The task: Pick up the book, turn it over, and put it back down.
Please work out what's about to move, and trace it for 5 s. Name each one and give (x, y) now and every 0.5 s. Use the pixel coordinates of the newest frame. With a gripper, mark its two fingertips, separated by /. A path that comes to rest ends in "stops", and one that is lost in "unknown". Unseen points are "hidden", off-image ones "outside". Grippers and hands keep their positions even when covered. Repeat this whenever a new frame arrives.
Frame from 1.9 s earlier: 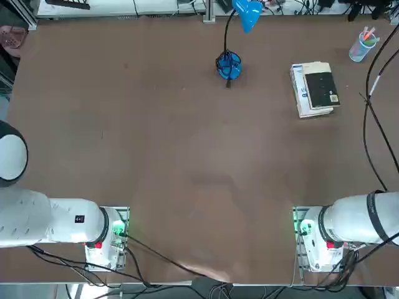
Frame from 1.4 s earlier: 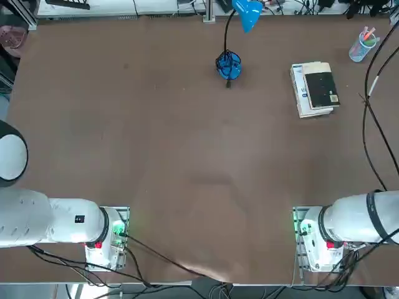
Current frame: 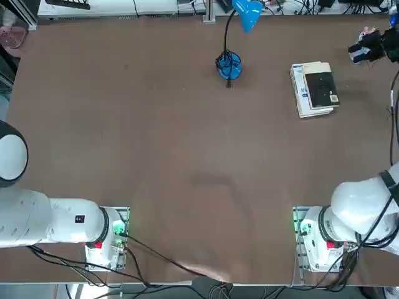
black book with cream band: (320, 85) (320, 85) (320, 85) (320, 85) (320, 85) (320, 85) (320, 85) (319, 85) (322, 81) (339, 70) (358, 55)
right gripper: (348, 50)/(353, 61) (343, 63)/(343, 74) (336, 70)/(333, 82) (334, 73)/(332, 85) (332, 72)/(331, 84) (330, 71)/(329, 84) (328, 70)/(328, 83) (328, 75)/(328, 80) (331, 70)/(332, 75) (346, 53)/(348, 57) (360, 33)/(362, 35)

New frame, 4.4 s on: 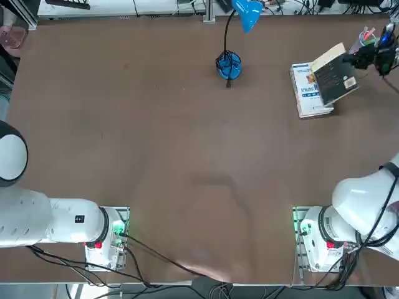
black book with cream band: (335, 74) (353, 59) (358, 49) (348, 47) (330, 57) (320, 66) (316, 72) (313, 76) (313, 78) stops
right gripper: (343, 59)/(345, 62) (357, 38)/(359, 41) (354, 29)/(356, 30) (340, 32)/(342, 32) (322, 48)/(324, 47) (311, 61)/(313, 59) (306, 69)/(307, 66) (303, 74)/(304, 71) (302, 77)/(302, 74) stops

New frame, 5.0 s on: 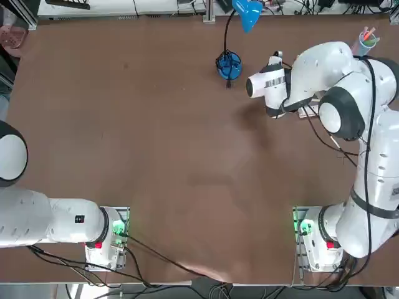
right gripper: (301, 80)/(301, 76) (301, 82)/(301, 75) (301, 81)/(302, 72) (301, 81)/(305, 70) (300, 80)/(309, 72) (298, 80)/(311, 74) (298, 81)/(312, 76) (298, 82)/(313, 77) (298, 82)/(314, 78) (298, 78)/(315, 75) (301, 72)/(319, 69)

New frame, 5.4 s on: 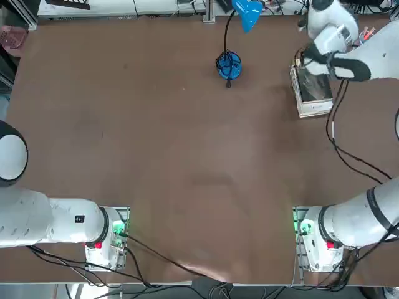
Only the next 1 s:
right gripper: (309, 61)/(327, 57) (322, 47)/(342, 42) outside

